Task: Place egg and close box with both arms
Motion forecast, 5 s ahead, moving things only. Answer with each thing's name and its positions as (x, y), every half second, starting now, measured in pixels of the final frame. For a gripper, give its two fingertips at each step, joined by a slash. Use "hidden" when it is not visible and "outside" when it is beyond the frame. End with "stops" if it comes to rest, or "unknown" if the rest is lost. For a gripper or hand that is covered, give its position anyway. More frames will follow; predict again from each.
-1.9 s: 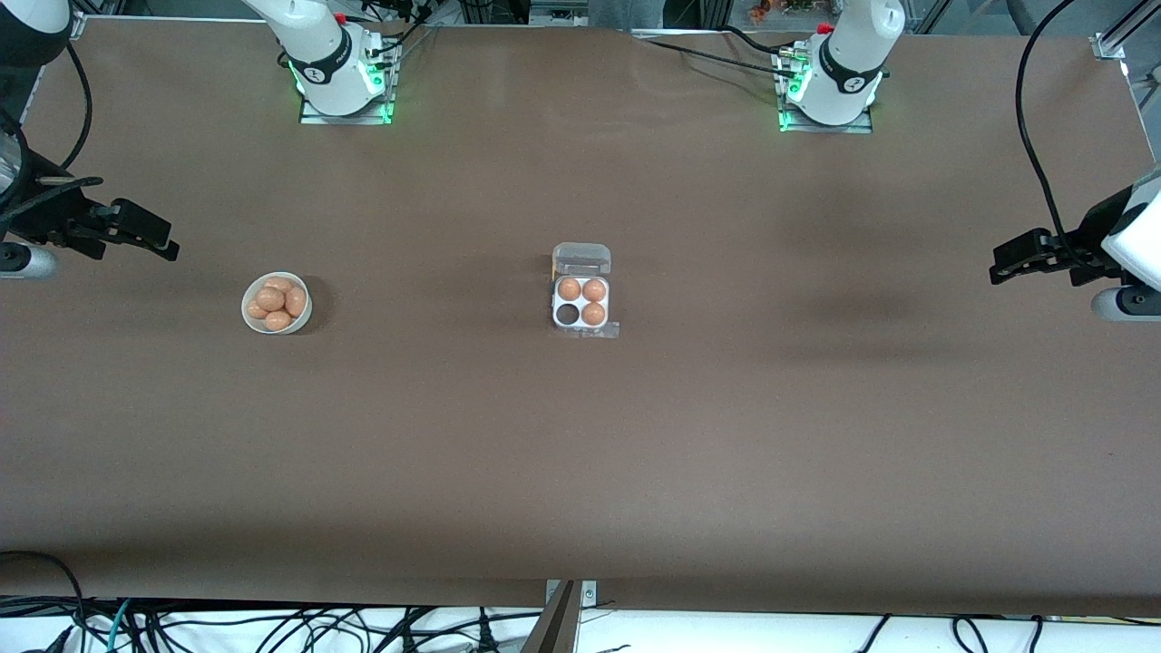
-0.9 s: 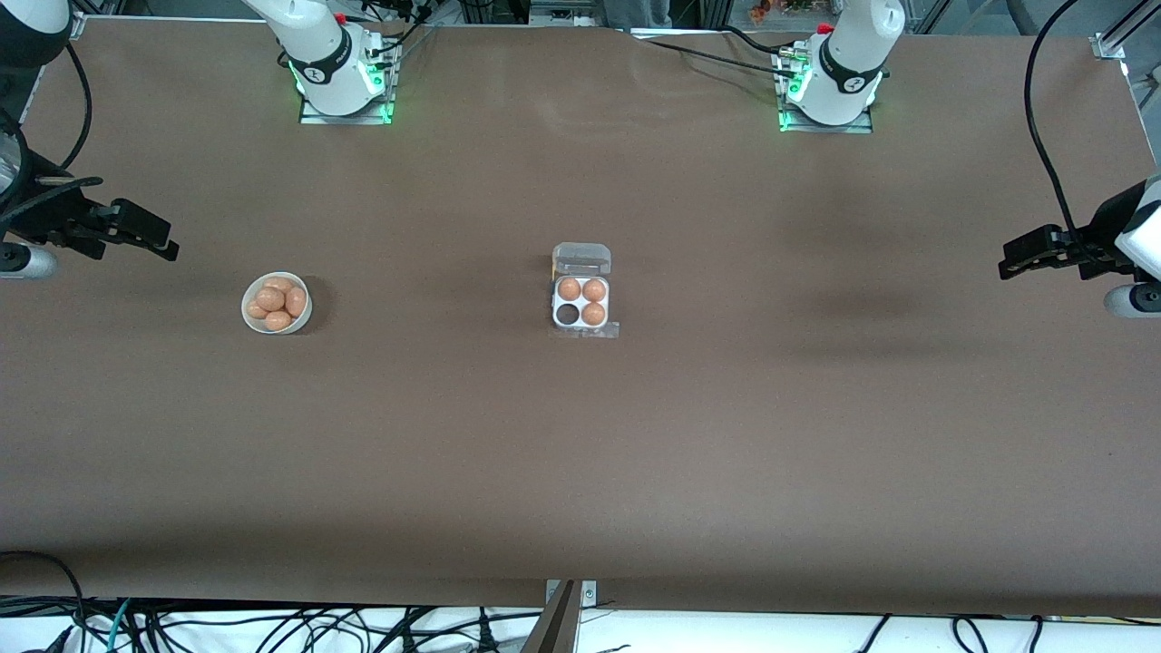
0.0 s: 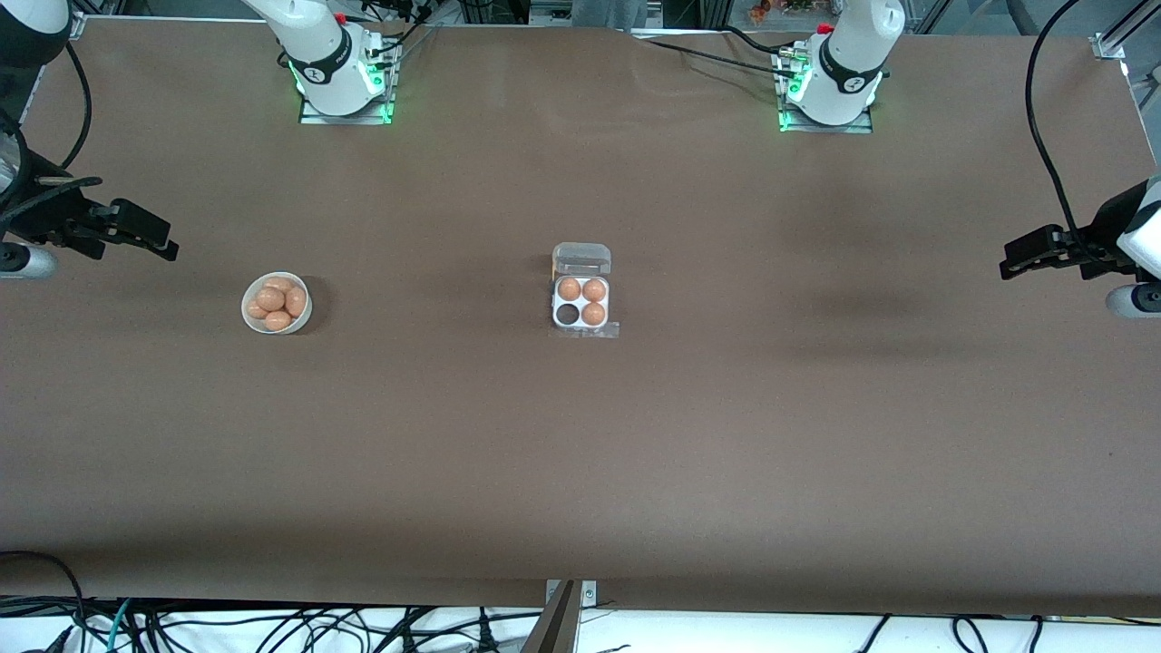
robot's right gripper: (104, 252)/(172, 254) (104, 252)/(172, 254) (104, 252)/(171, 254) (119, 267)/(185, 270) (193, 310)/(247, 314) (236, 299)/(284, 302) (241, 298)/(289, 300) (251, 301)/(293, 302) (261, 303)/(287, 304) stops

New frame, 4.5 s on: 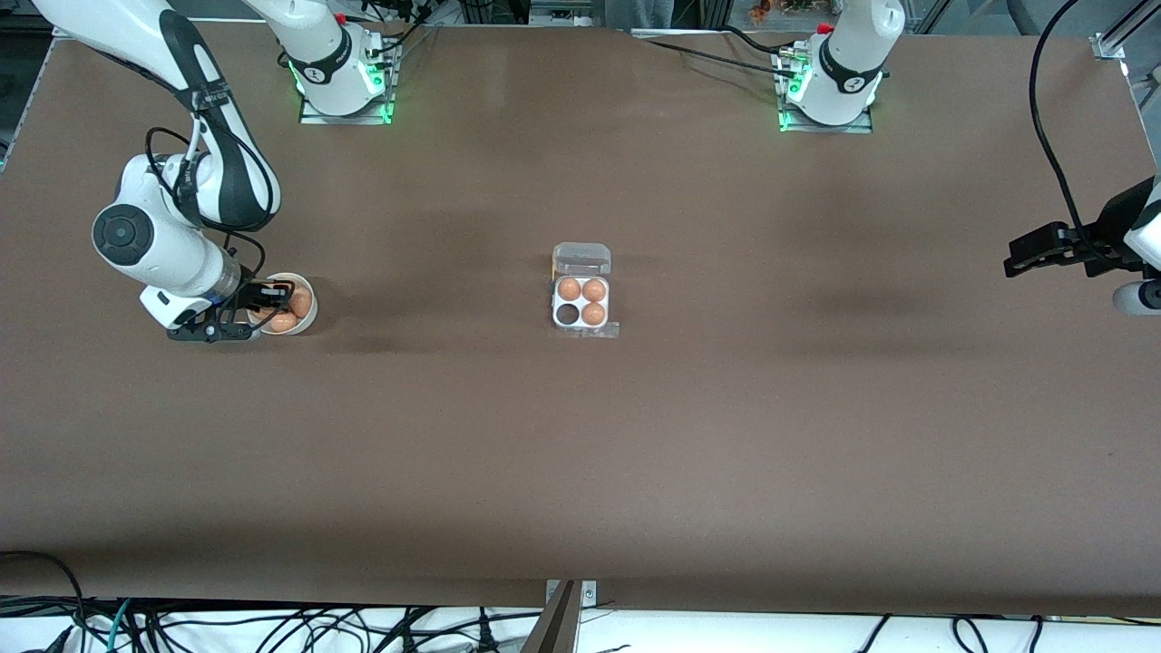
brown egg: (274, 301) hidden hidden hidden hidden hidden hidden hidden hidden hidden (568, 312)
robot's left gripper: (1009, 269)/(1084, 268) (1010, 269)/(1085, 268) (1011, 269)/(1086, 268) (1012, 269)/(1087, 268) (1022, 269)/(1100, 266) (1019, 269)/(1097, 267) (1019, 269)/(1097, 267) (1018, 269)/(1096, 267) (1018, 269)/(1096, 267) (1018, 269)/(1096, 267) (970, 267)/(1047, 271)
robot's right gripper: (258, 307)/(282, 307) (263, 307)/(289, 307) (339, 299)/(367, 301) (472, 292)/(497, 297) (526, 296)/(550, 302) (550, 309)/(574, 314) (555, 312)/(578, 317) (559, 308)/(583, 312) (558, 307)/(582, 312) (546, 302)/(592, 312) (527, 324)/(575, 330)

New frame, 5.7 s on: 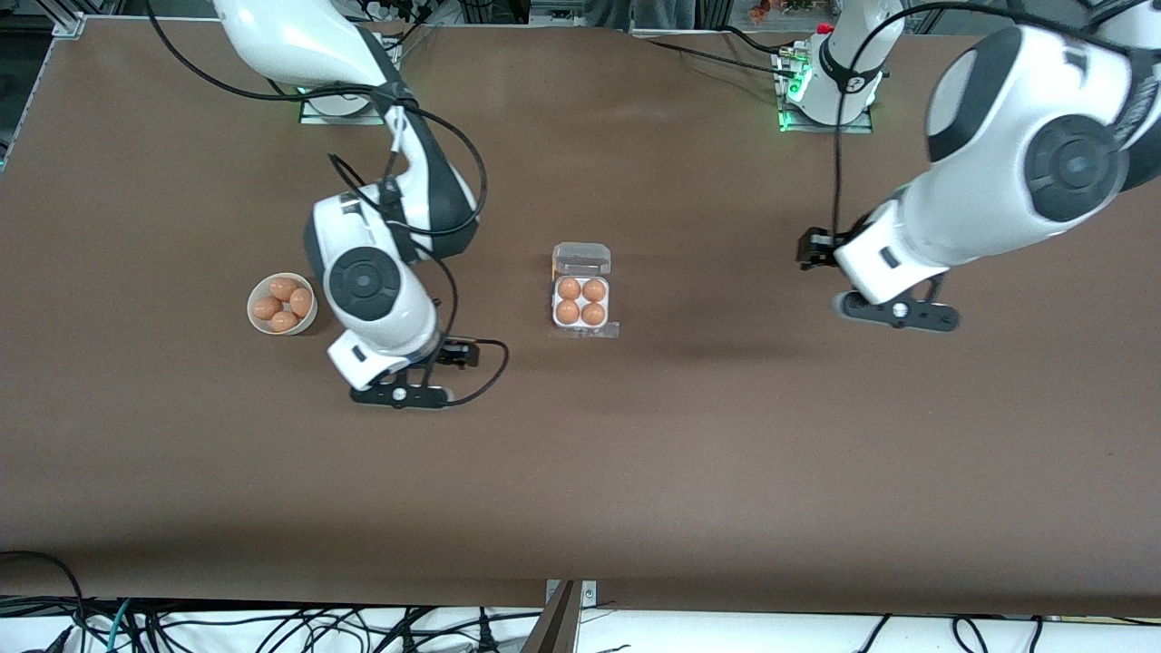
robot's left gripper: (804, 262)/(852, 270) (718, 260)/(736, 260) (667, 244)/(672, 244) (631, 224)/(634, 224) (609, 205)/(610, 205) (593, 201)/(594, 201) (580, 218)/(581, 218) (581, 238)/(582, 237) (581, 256)/(584, 256) (591, 225)/(593, 225) (582, 211)/(584, 211)
robot's right gripper: (403, 358)/(459, 363) (323, 353)/(383, 357) (243, 332)/(307, 331) (161, 296)/(228, 295) (111, 245)/(185, 245) stops

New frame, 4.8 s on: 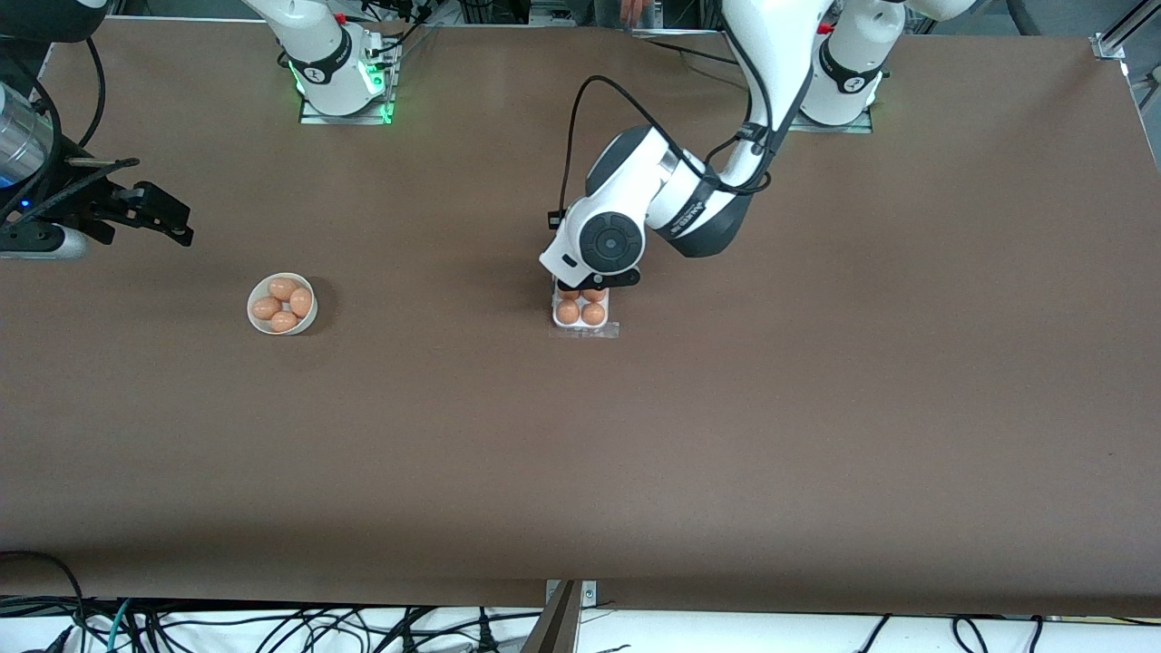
robot's left gripper: (582, 212)/(585, 212) (586, 223)/(588, 222) (577, 257)/(580, 256) (599, 285)/(607, 283) (697, 331)/(743, 327) (816, 370)/(877, 357) (862, 382)/(926, 365) (993, 367)/(1066, 359) (1016, 349)/(1089, 345) (1014, 326)/(1091, 322) (999, 314)/(1072, 311)

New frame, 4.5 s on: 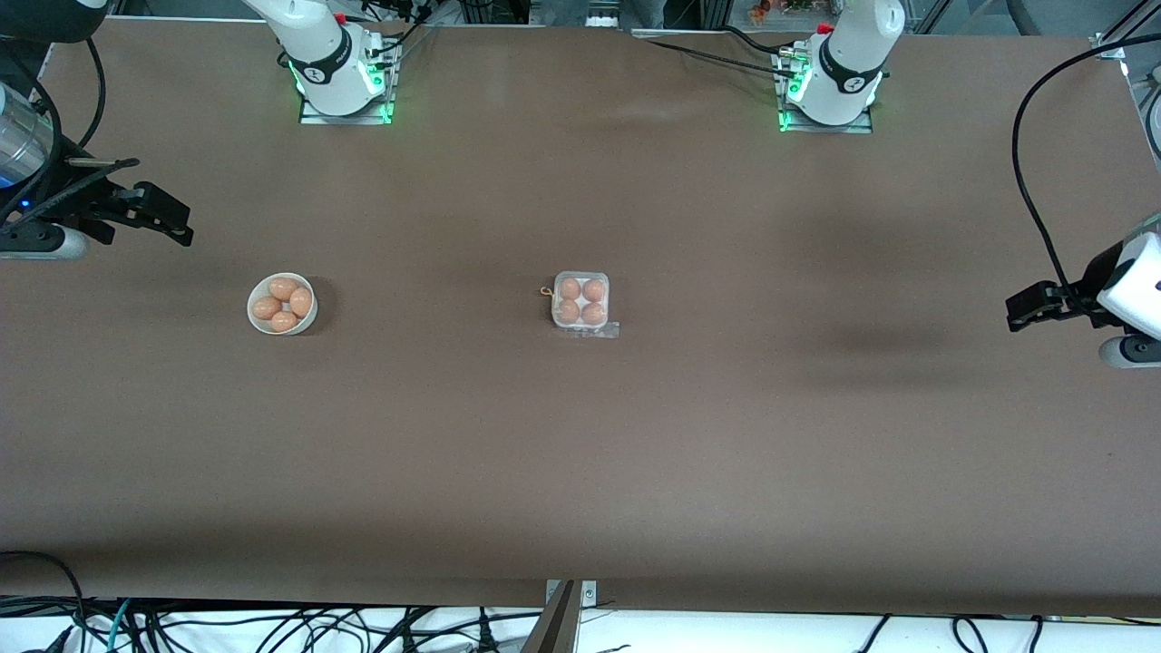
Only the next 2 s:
robot's left gripper: (1014, 324)/(1091, 320) (999, 314)/(1072, 311) stops

